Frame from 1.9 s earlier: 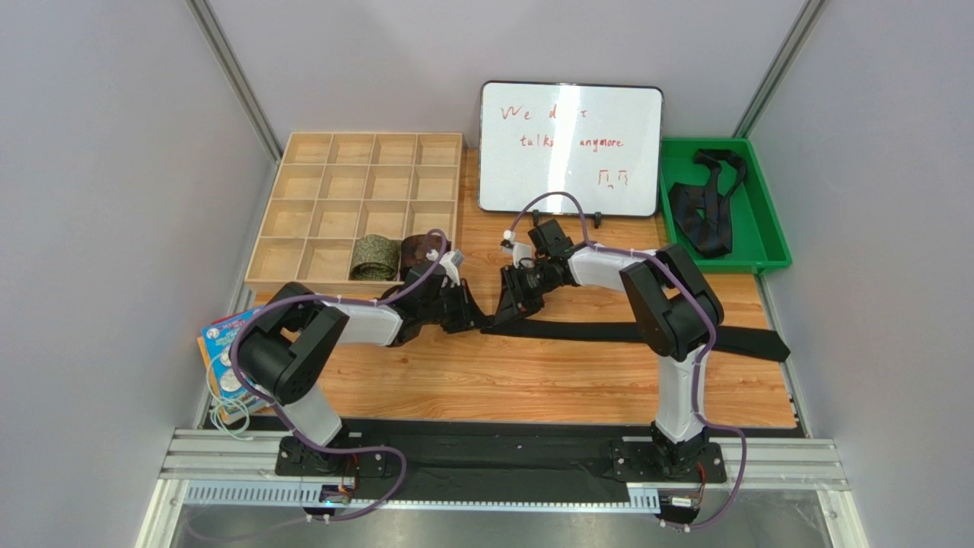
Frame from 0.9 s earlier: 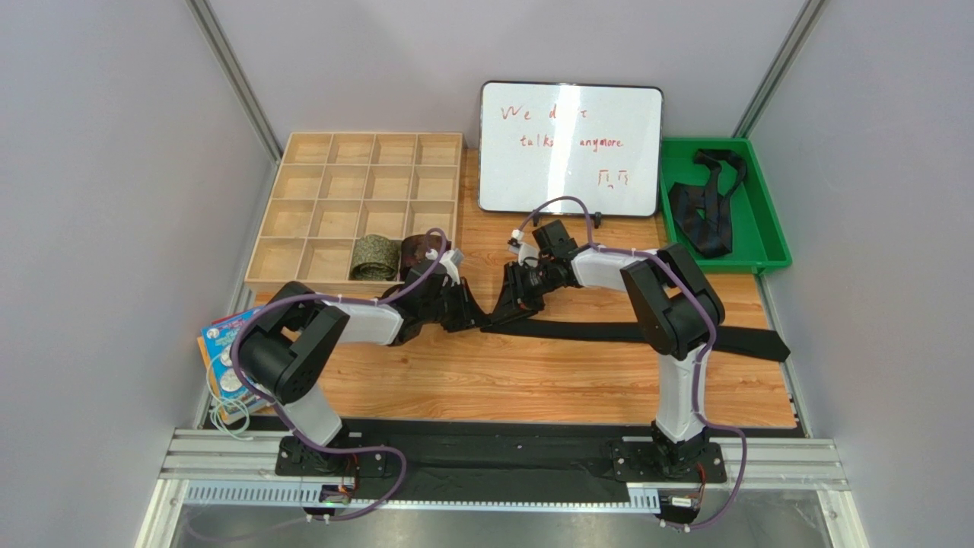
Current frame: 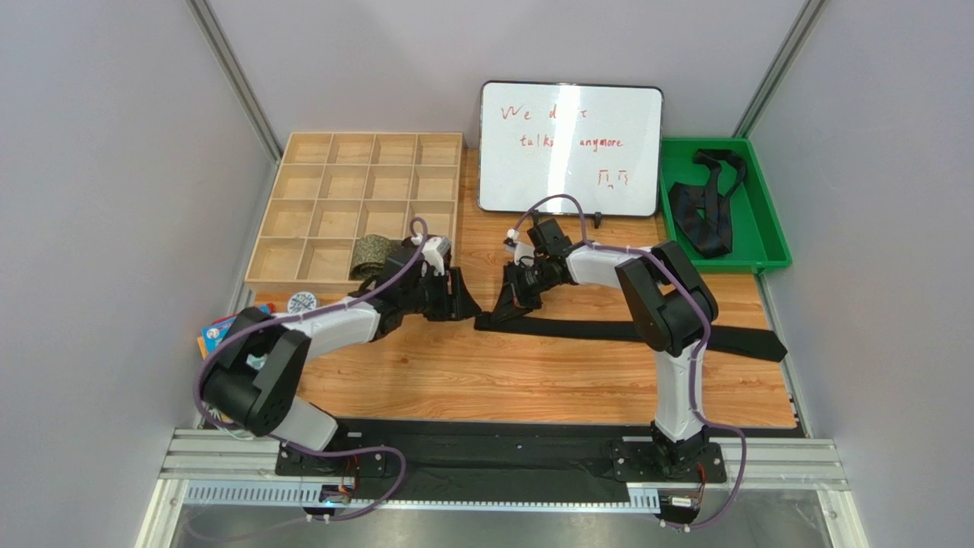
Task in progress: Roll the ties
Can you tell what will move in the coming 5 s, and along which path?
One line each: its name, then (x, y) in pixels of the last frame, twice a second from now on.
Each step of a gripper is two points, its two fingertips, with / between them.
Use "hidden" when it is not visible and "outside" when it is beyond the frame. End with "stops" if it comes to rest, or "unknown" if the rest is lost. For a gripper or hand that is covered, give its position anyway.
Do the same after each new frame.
robot's left gripper: (463, 310)/(481, 310) (470, 306)/(476, 324) (496, 344)/(501, 367) (499, 338)/(506, 358) (510, 345)/(511, 349) (511, 342)/(512, 345) (511, 341)/(512, 344) (510, 339)/(511, 343) (509, 336)/(511, 344) (498, 325)/(510, 355) (515, 332)/(520, 345)
robot's right gripper: (494, 321)/(494, 321) (494, 324)/(494, 324) (510, 347)/(510, 347) (512, 351)/(512, 351) (515, 346)/(517, 346) (519, 337)/(530, 339) (515, 339)/(522, 340) (516, 332)/(525, 332) (516, 338)/(516, 338) stops

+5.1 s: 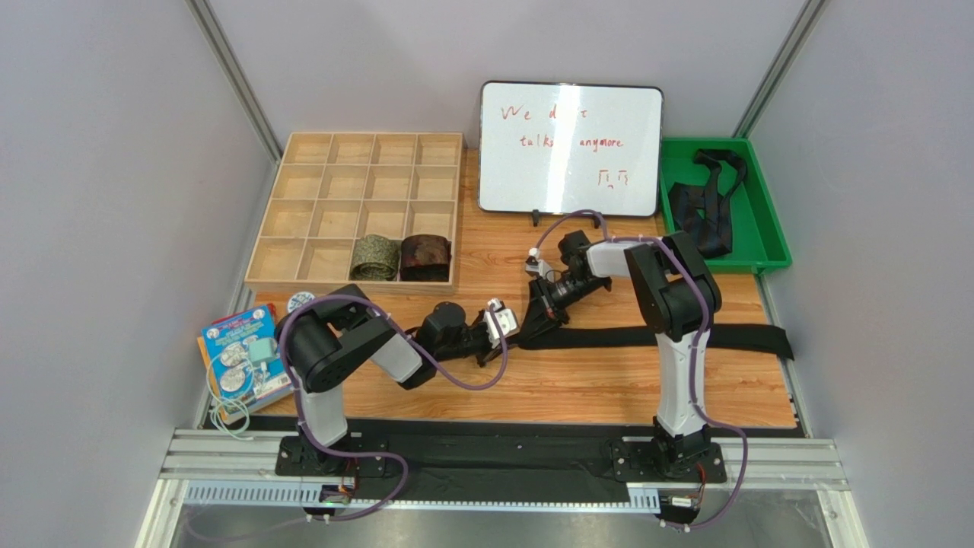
robot's left gripper: (517, 337)/(519, 342) (514, 338)/(514, 338) (513, 336)/(513, 337) (512, 333)/(512, 335) (486, 325)/(502, 352) (505, 317)/(518, 338) (515, 329)/(519, 338) (517, 329)/(520, 336) (514, 328)/(517, 335) (506, 321)/(515, 339) (500, 318)/(513, 345)
robot's right gripper: (521, 338)/(521, 338) (523, 314)/(529, 315) (511, 331)/(519, 333) (513, 330)/(513, 330) (515, 328)/(515, 328) (516, 329)/(516, 329) (519, 323)/(522, 325) (517, 321)/(523, 323) (509, 329)/(519, 332) (510, 329)/(510, 329) (518, 325)/(518, 325)

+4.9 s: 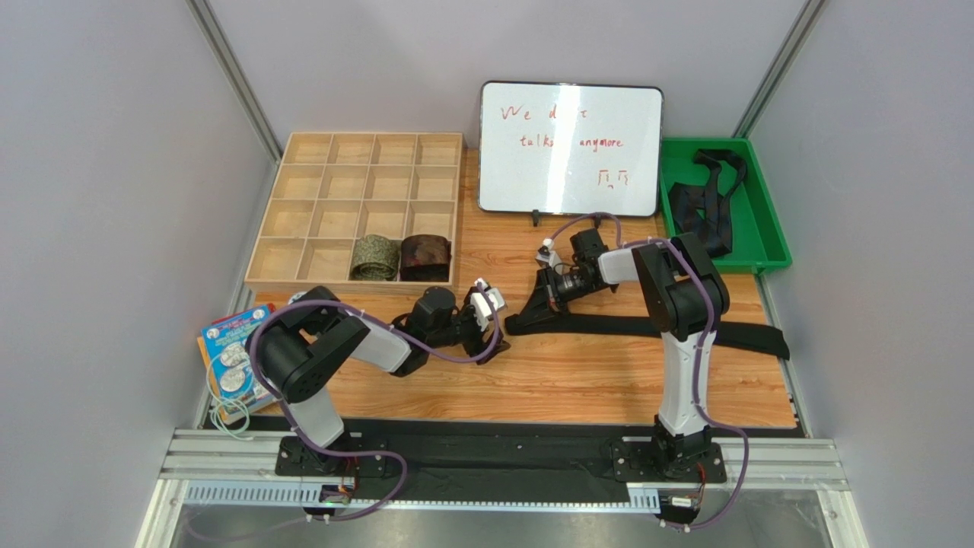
robot's left gripper: (497, 318)/(511, 344) (517, 320)/(522, 332) (515, 326)/(516, 334) (513, 324)/(514, 332) (512, 323)/(513, 330) (509, 315)/(514, 337) (498, 309)/(510, 339) (521, 319)/(524, 329) (513, 317)/(516, 326) stops
robot's right gripper: (518, 323)/(518, 323) (518, 324)/(518, 324) (524, 306)/(531, 311) (516, 326)/(524, 330) (513, 319)/(521, 323) (514, 318)/(514, 318) (521, 321)/(521, 321) (523, 322)/(524, 323) (530, 307)/(535, 309) (511, 317)/(515, 320) (505, 316)/(513, 321)

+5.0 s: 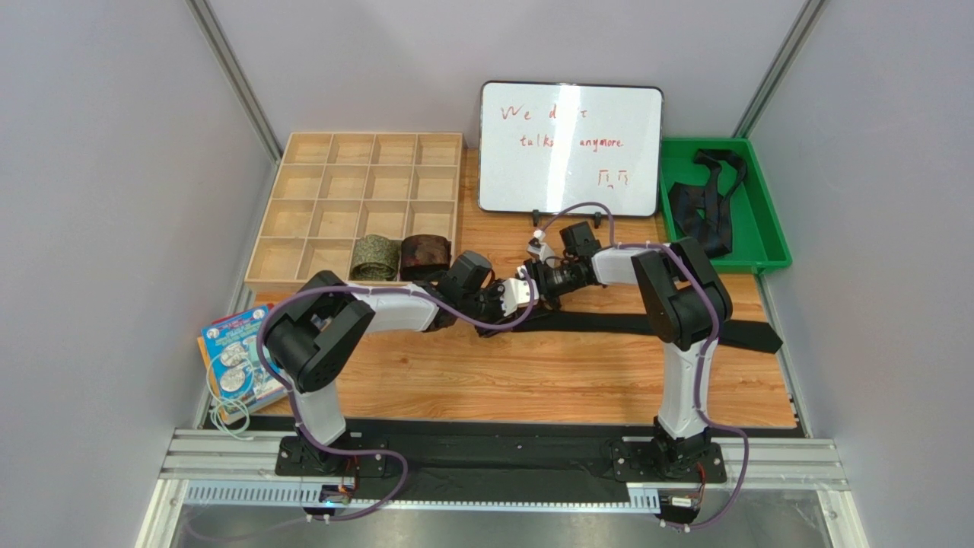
robot's left gripper: (509, 317)/(512, 330) (507, 317)/(510, 329) (489, 304)/(501, 332) (495, 303)/(506, 330) (513, 312)/(519, 326) (511, 315)/(513, 321) (510, 315)/(512, 321) (510, 315)/(512, 321) (487, 306)/(498, 330) (518, 308)/(525, 331) (522, 319)/(523, 324)
robot's right gripper: (506, 316)/(513, 321) (503, 321)/(507, 323) (507, 322)/(507, 322) (513, 318)/(513, 318) (516, 312)/(516, 312) (519, 313)/(519, 313) (524, 304)/(534, 310) (517, 314)/(517, 314) (525, 322)/(525, 322) (525, 318)/(525, 318) (529, 314)/(536, 319)

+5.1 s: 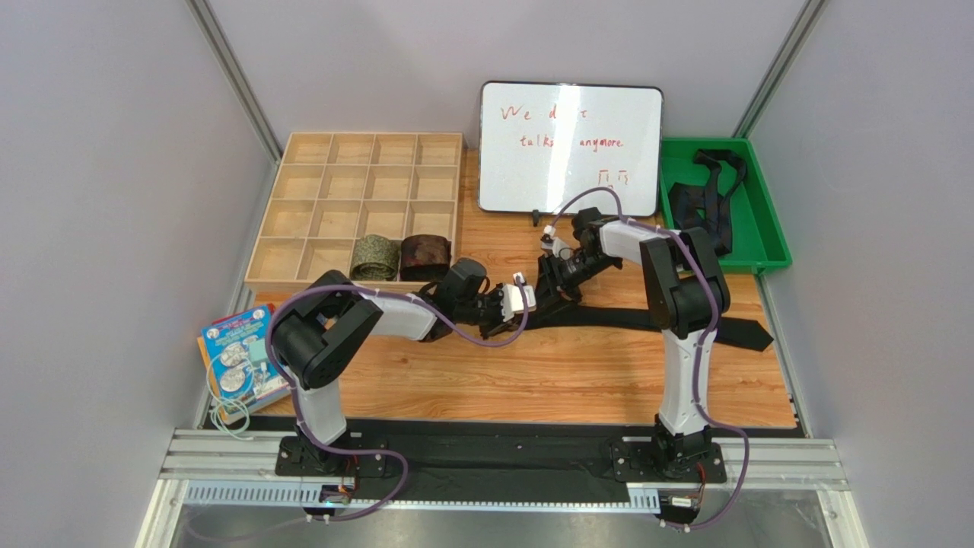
black tie: (638, 318) (630, 320) (619, 320) (618, 323) (617, 325) (615, 318) stops
robot's left gripper: (519, 321)/(520, 327) (513, 323)/(514, 328) (505, 321)/(506, 326) (505, 325)/(505, 330) (507, 327)/(507, 332) (499, 314)/(500, 319) stops
robot's right gripper: (530, 313)/(538, 317) (531, 311)/(540, 314) (552, 317)/(563, 299) (553, 322)/(557, 304) (562, 327)/(569, 294) (564, 334)/(564, 297) (559, 325)/(557, 309) (565, 330)/(562, 306) (544, 292)/(555, 289) (509, 308)/(518, 312) (504, 307)/(510, 309)

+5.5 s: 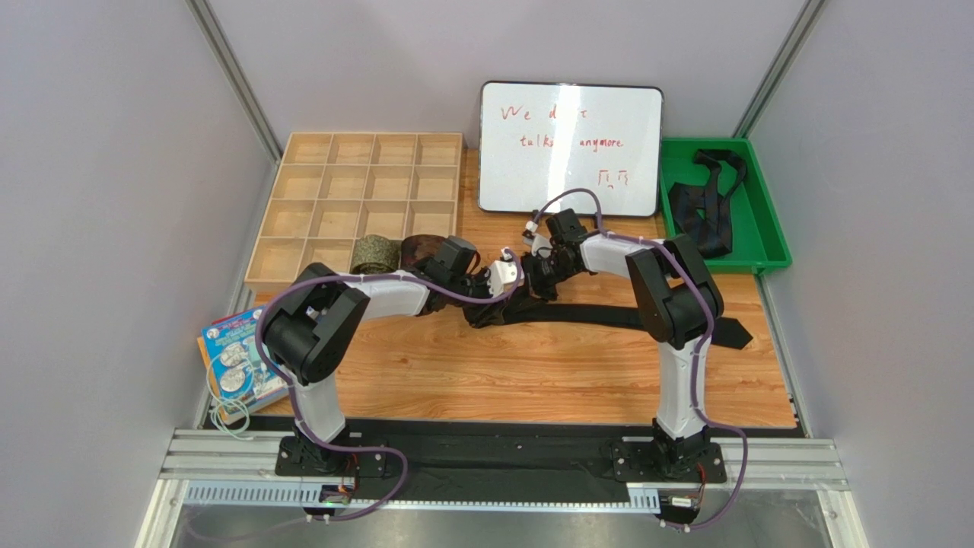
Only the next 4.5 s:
black tie: (615, 315) (616, 315) (616, 315) (618, 315) (621, 317) (624, 319) (630, 320) (641, 317) stops
robot's left gripper: (499, 308)/(503, 322) (488, 303)/(497, 325) (496, 305)/(501, 321) (508, 304)/(511, 314) (512, 304)/(515, 314) (514, 311)/(517, 321) (520, 314)/(523, 323) (534, 311)/(537, 319) stops
robot's right gripper: (509, 311)/(509, 311) (511, 312)/(511, 312) (510, 312)/(510, 312) (510, 312)/(510, 312) (512, 311)/(512, 311) (514, 318)/(514, 318) (520, 317)/(520, 317) (538, 312)/(538, 312) (537, 302)/(540, 304) (538, 309)/(545, 311)

